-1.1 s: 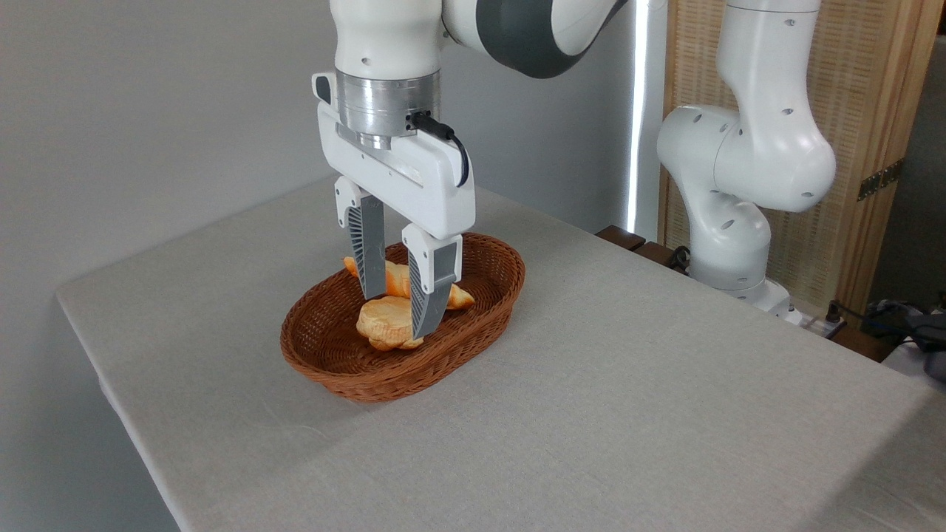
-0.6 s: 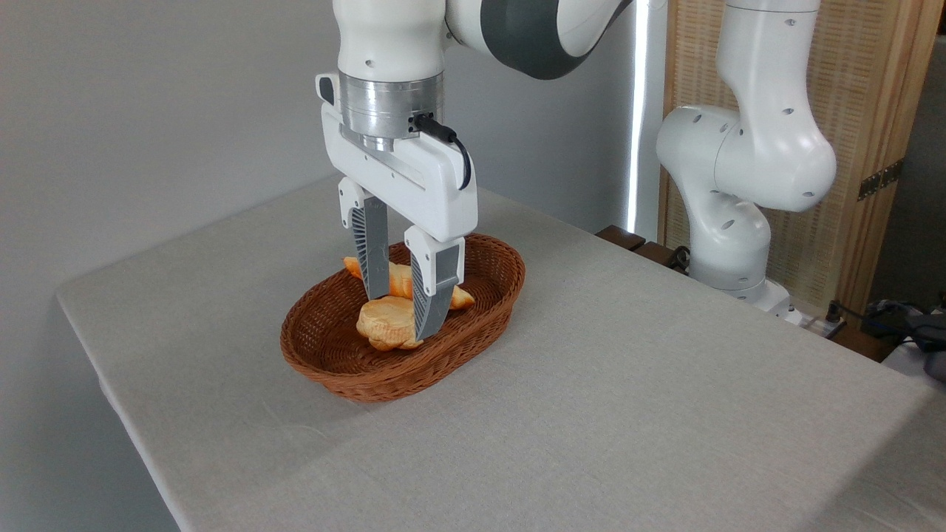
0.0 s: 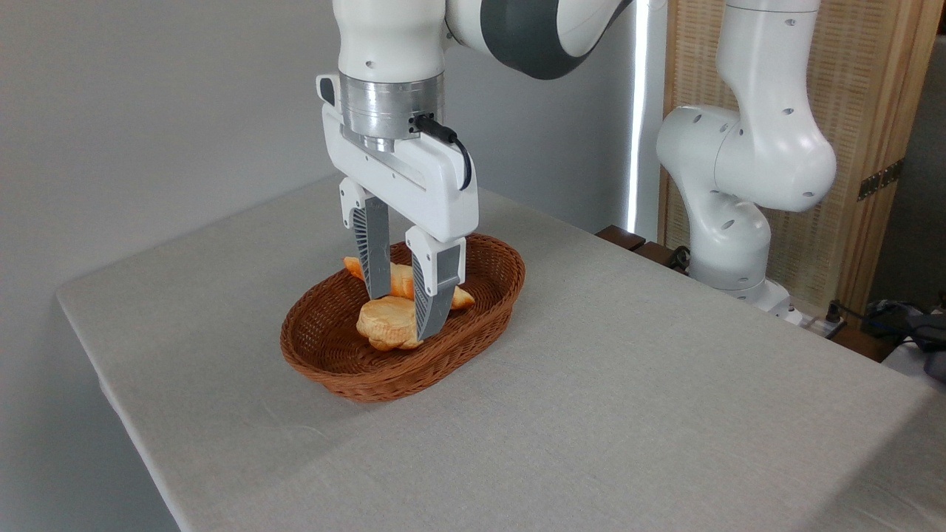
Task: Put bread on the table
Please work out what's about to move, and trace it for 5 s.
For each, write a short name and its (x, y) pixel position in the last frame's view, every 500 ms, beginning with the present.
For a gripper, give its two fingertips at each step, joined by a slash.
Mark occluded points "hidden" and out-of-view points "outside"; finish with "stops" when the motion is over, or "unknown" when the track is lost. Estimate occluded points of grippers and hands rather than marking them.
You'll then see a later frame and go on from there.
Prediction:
robot gripper: (426, 340)/(378, 297) (427, 338)/(380, 297) (430, 335)/(384, 294) (419, 318)/(384, 280) (397, 288)/(396, 257) (396, 291)/(411, 250) (394, 295)/(411, 254) (394, 292)/(408, 262) (396, 286)/(406, 271) stops

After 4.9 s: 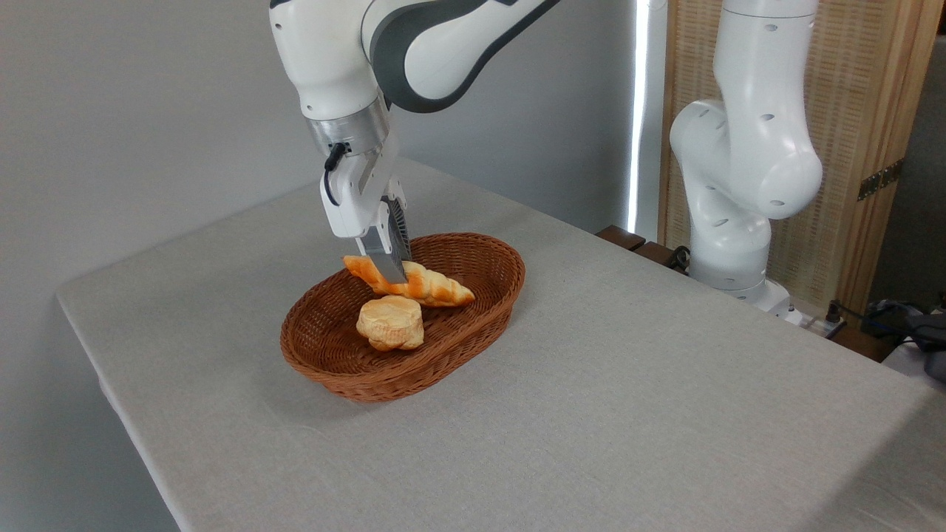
long golden croissant: (408, 282) (405, 275) (406, 278) (447, 322) (475, 354) (483, 409) (482, 447) stops
robot gripper: (396, 282)/(405, 270) (398, 273)/(404, 262) (405, 276)/(404, 265) (455, 322)/(447, 307) (488, 354)/(477, 337) (503, 373)/(475, 335) (492, 370)/(455, 317) (469, 350)/(430, 300) (446, 326)/(403, 283) (424, 303)/(376, 266) (430, 309)/(379, 270)

